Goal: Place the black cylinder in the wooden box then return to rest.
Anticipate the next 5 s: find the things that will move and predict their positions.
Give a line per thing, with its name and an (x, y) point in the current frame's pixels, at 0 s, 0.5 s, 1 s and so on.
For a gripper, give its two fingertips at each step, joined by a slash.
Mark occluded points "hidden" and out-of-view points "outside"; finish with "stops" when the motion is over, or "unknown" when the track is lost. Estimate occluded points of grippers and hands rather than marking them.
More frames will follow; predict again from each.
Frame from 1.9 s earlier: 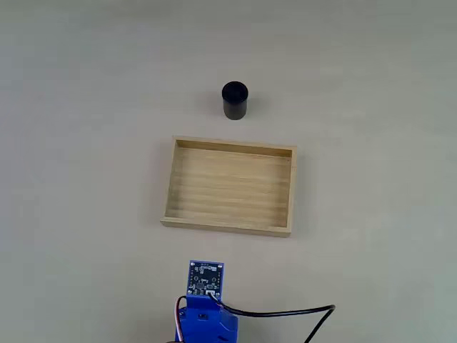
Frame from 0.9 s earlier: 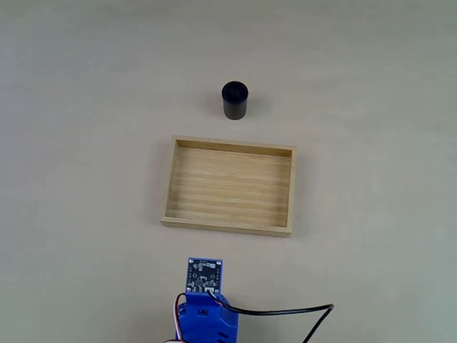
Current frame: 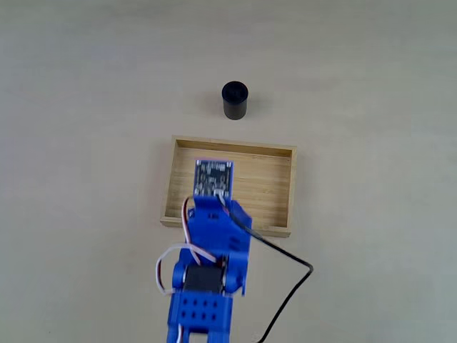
blue robot gripper: (208, 198)/(234, 200) (208, 149)/(241, 152) (224, 127)/(256, 131) (226, 110)/(259, 113) (227, 108)/(260, 111) (227, 106)/(261, 109) (228, 101)/(262, 104) (221, 95)/(255, 96) (221, 92)/(254, 94) (225, 93)/(254, 94) (229, 93)/(253, 94)

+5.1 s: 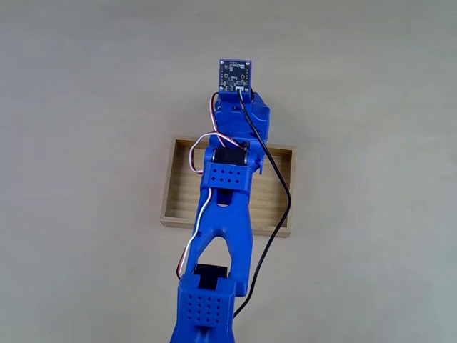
black cylinder: (241, 99) (236, 105) (222, 138) (226, 169) (231, 177) hidden hidden hidden (231, 181) stops
blue robot gripper: (229, 92)/(253, 94) (223, 97)/(250, 98) (209, 129)/(238, 130) (213, 159)/(242, 162) (219, 166)/(247, 169) (221, 166)/(249, 169) (222, 166)/(249, 169) (222, 167)/(249, 170) (214, 168)/(249, 171) (202, 169)/(244, 172) (191, 172)/(238, 173)

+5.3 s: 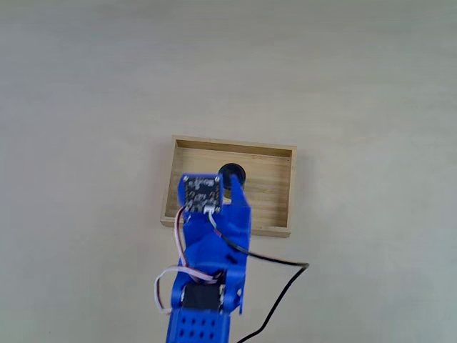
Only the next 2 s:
blue robot gripper: (184, 174)/(233, 174) (202, 214)/(228, 217) (221, 252)/(230, 252) (222, 273)/(230, 274) (220, 283)/(227, 285)

